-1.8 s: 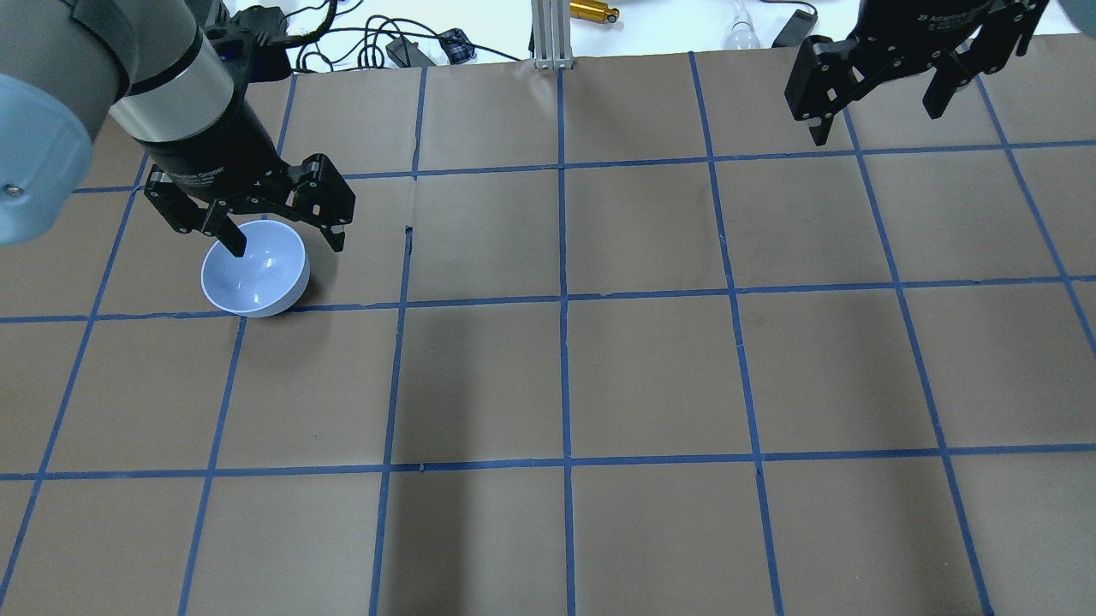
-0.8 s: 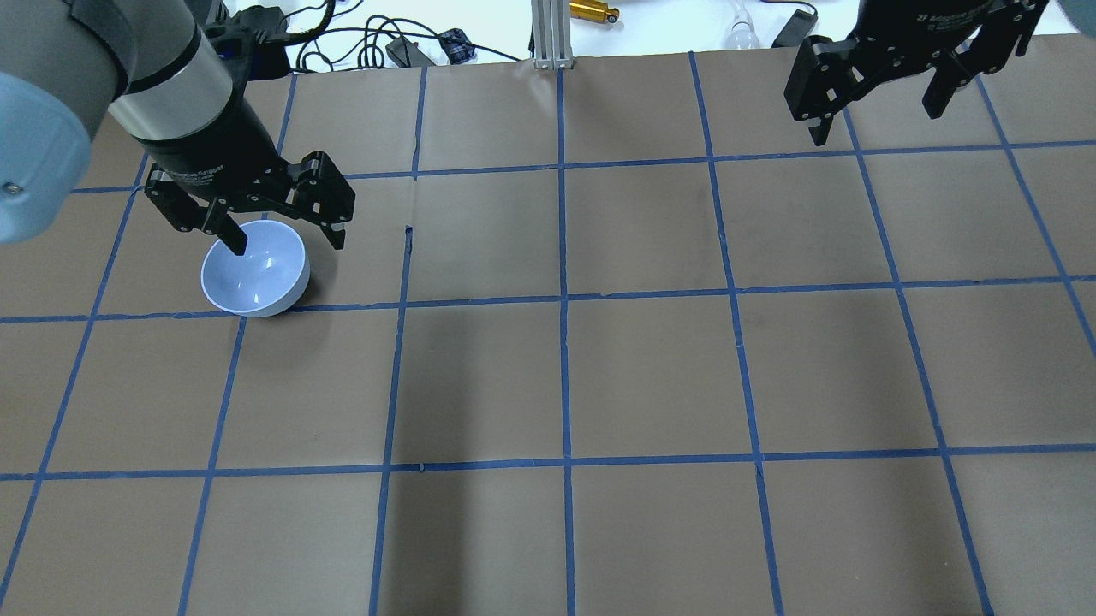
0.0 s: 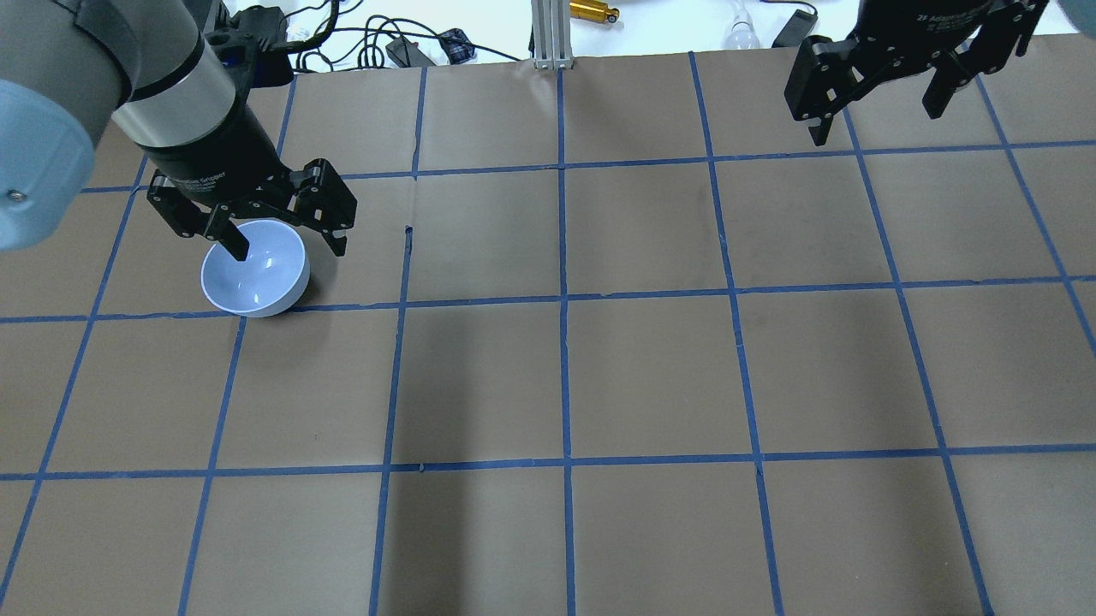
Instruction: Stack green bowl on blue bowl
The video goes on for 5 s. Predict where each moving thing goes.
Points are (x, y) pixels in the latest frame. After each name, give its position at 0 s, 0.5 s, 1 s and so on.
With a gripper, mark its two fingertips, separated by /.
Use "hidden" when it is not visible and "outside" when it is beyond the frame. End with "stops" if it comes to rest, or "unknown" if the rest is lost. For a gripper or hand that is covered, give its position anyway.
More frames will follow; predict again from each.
left gripper: (241, 258)/(339, 253) (198, 241)/(293, 250) (70, 231)/(156, 252) outside outside outside outside outside outside outside outside

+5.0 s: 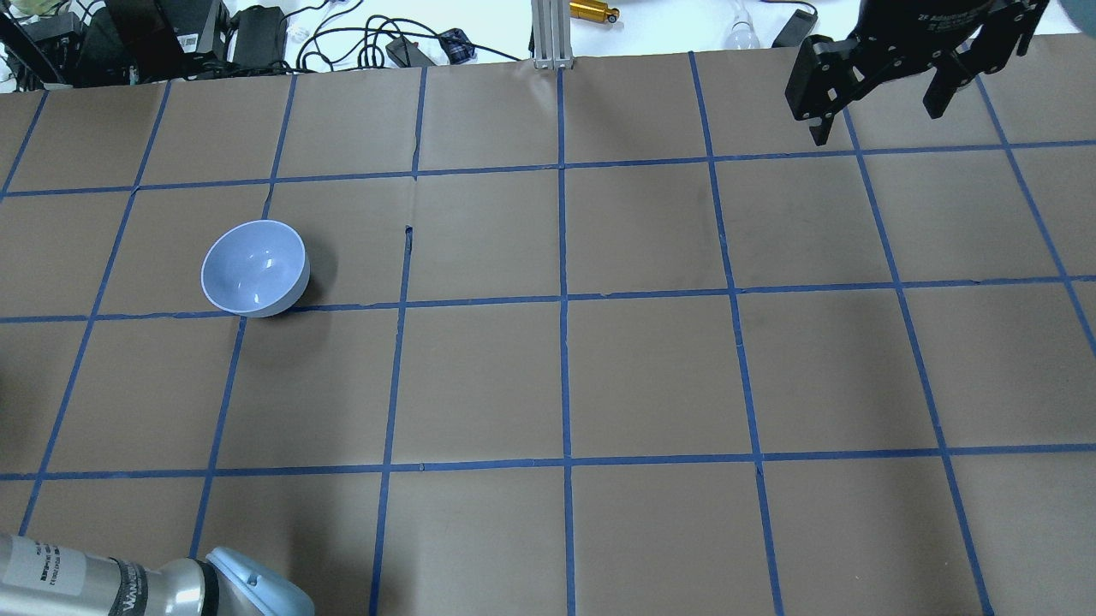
green bowl: hidden hidden hidden hidden hidden hidden hidden hidden (0, 224) (26, 179) (129, 162)
left gripper: outside outside outside outside outside outside outside outside outside (5, 190)/(20, 214) (119, 188)/(135, 211)

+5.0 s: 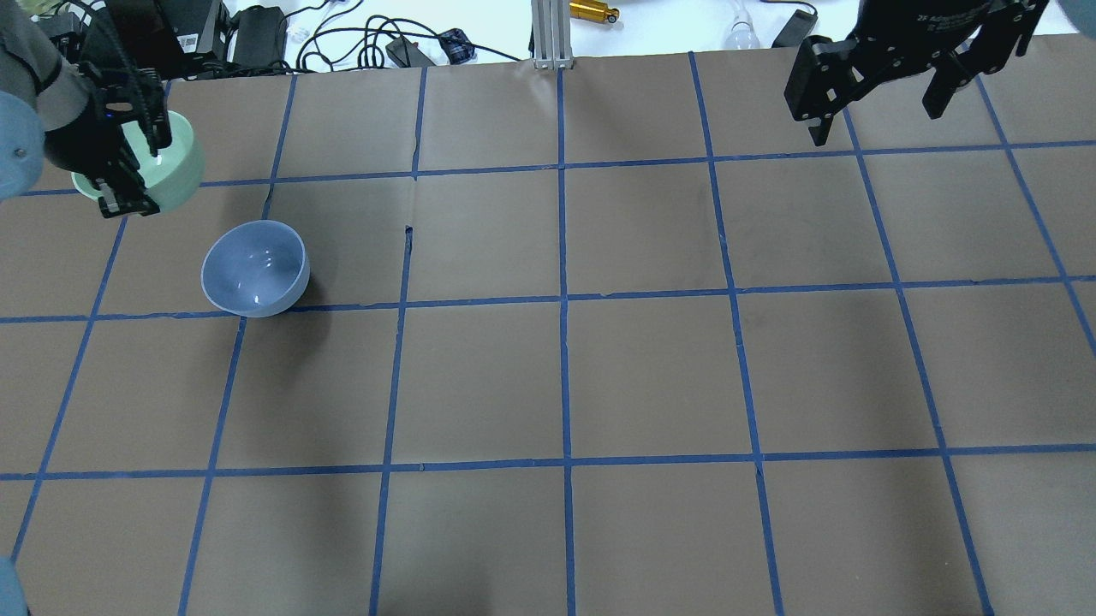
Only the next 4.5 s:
green bowl: (140, 163) (215, 211) (231, 233) (223, 242) (244, 261) stops
left gripper: (134, 188)/(149, 210) (221, 237)/(234, 256) (241, 257)/(255, 274) (235, 266)/(247, 283) (235, 253)/(268, 288) (235, 227)/(287, 260) (240, 207)/(317, 221) (271, 218)/(363, 222) (260, 220)/(356, 223) (231, 216)/(327, 221)

